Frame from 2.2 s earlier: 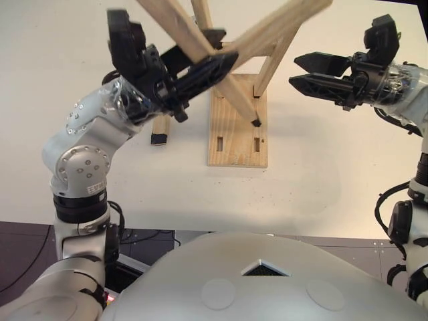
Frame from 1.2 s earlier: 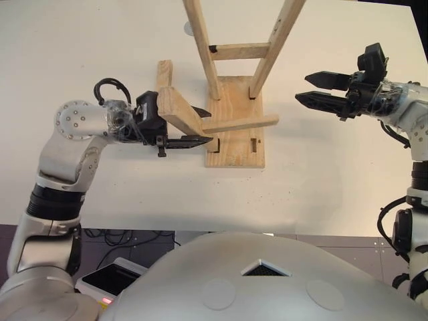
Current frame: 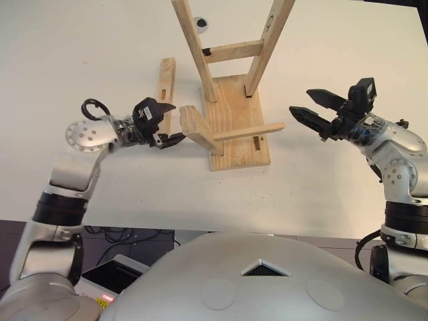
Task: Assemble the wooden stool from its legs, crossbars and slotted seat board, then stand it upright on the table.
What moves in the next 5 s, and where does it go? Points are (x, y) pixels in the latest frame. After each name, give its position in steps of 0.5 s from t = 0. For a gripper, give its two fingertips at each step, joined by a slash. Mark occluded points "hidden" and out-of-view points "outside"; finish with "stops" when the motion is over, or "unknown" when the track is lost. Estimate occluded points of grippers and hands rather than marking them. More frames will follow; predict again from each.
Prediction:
slotted wooden leg: (165, 99) (167, 97) (169, 96) hidden (208, 12) (246, 38) (285, 63) (313, 91) (326, 115) (322, 118) (310, 115)
left gripper: (177, 107)/(186, 136) (164, 112)/(176, 126) (157, 115)/(171, 120) outside outside outside outside (153, 0)/(165, 0) (155, 0)/(167, 0) (160, 0)/(171, 1) (164, 2)/(178, 6)
right gripper: (306, 92)/(289, 108) (300, 95)/(281, 111) (296, 96)/(276, 113) outside outside outside outside (285, 96)/(280, 113) (293, 115)/(292, 137) (286, 121)/(288, 143) (276, 121)/(279, 142)

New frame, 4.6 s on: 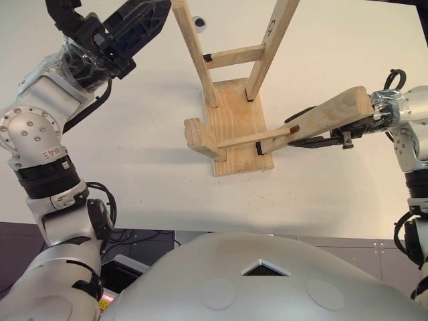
wooden stool seat with two joined legs: (236, 86) (235, 86) (233, 85) (232, 84) (231, 84) (230, 83) (230, 82) (232, 79) (229, 71) (227, 69) (225, 91)
wooden leg with crossbar: (220, 138) (217, 136) (213, 134) (207, 131) (200, 127) (194, 123) (188, 119) (200, 112) (261, 95) (279, 91) (297, 108)
slotted wooden leg: (321, 119) (308, 114) (302, 116) (295, 116) (287, 116) (280, 117) (275, 119) (282, 110) (312, 59) (322, 43) (313, 50)
left gripper: (160, 0)/(172, 1) (165, 2)/(180, 7) (277, 64)/(286, 100) (267, 85)/(273, 114) (256, 107)/(259, 128) (254, 110)/(252, 130) (256, 59)/(253, 94) (182, 71)/(192, 82) (190, 97)/(201, 108) (205, 61)/(208, 77) (202, 85)/(203, 100)
right gripper: (284, 122)/(287, 144) (274, 120)/(278, 141) (271, 121)/(274, 142) (266, 121)/(267, 142) (261, 120)/(261, 141) (256, 120)/(255, 141) (258, 126)/(256, 149) (283, 143)/(279, 168) (293, 107)/(279, 130) (288, 98)/(271, 120) (288, 103)/(274, 126)

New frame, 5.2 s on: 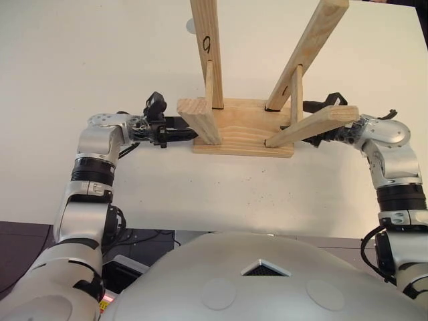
wooden stool seat with two joined legs: (225, 106) (228, 107) (231, 108) (229, 106) (229, 107) (225, 114) (219, 126) (226, 115) (227, 112) stops
wooden leg with crossbar: (311, 118) (314, 119) (316, 119) (315, 118) (315, 118) (306, 107) (292, 89) (289, 66) (288, 62) stops
slotted wooden leg: (308, 52) (309, 52) (311, 53) (312, 52) (312, 53) (297, 75) (274, 112) (270, 107) stops
left gripper: (195, 121)/(199, 135) (201, 125)/(205, 140) (206, 128)/(211, 145) (206, 122)/(217, 153) (210, 126)/(217, 144) (207, 127)/(212, 135) (199, 127)/(202, 126) (197, 95)/(202, 90) (185, 93)/(191, 100) (180, 118)/(187, 148) (183, 123)/(191, 157)
right gripper: (293, 104)/(280, 128) (287, 117)/(278, 136) (280, 130)/(277, 144) (279, 130)/(276, 144) (279, 130)/(276, 145) (276, 128)/(273, 136) (271, 124)/(269, 122) (283, 103)/(276, 89) (290, 103)/(285, 100) (294, 116)/(287, 146) (295, 119)/(285, 156)

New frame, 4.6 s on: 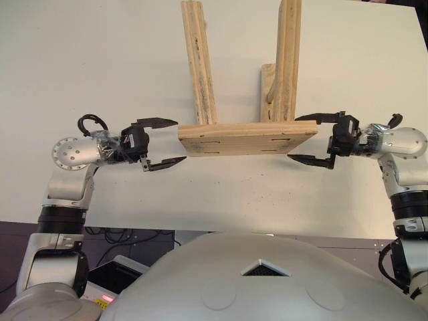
left gripper: (179, 123)/(187, 157) (184, 123)/(192, 157) (188, 123)/(196, 156) (189, 123)/(196, 156) (190, 122)/(197, 156) (189, 122)/(197, 156) (180, 125)/(188, 156) (168, 126)/(173, 155) (159, 115)/(162, 142) (145, 90)/(158, 122) (171, 137)/(177, 172)
right gripper: (294, 119)/(287, 155) (295, 119)/(285, 157) (295, 119)/(283, 158) (295, 121)/(283, 160) (294, 122)/(283, 162) (295, 122)/(283, 162) (304, 121)/(295, 157) (323, 115)/(312, 150) (340, 95)/(327, 129) (362, 75)/(339, 110) (314, 126)/(308, 165)

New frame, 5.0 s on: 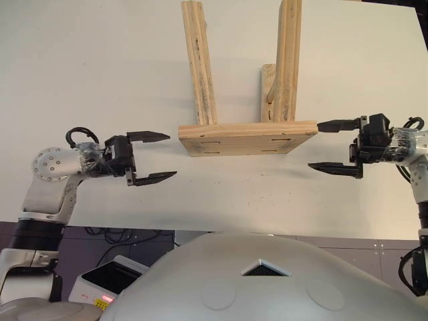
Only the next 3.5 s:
wooden stool seat with two joined legs: (227, 112) (230, 115) (234, 119) (219, 75) (190, 14) stops
wooden leg with crossbar: (287, 63) (290, 63) (293, 64) (276, 37) (249, 4) (253, 8) stops
slotted wooden leg: (270, 105) (272, 112) (274, 120) (271, 86) (264, 37) stops
left gripper: (171, 137)/(177, 172) (176, 142)/(183, 168) (182, 146)/(189, 164) (167, 84)/(171, 92) (144, 0)/(147, 0) outside (60, 17)/(68, 47) (104, 29)/(88, 41)
right gripper: (314, 126)/(308, 165) (313, 134)/(305, 161) (311, 141)/(302, 158) outside outside outside (352, 0)/(378, 9) (348, 0)/(372, 5)

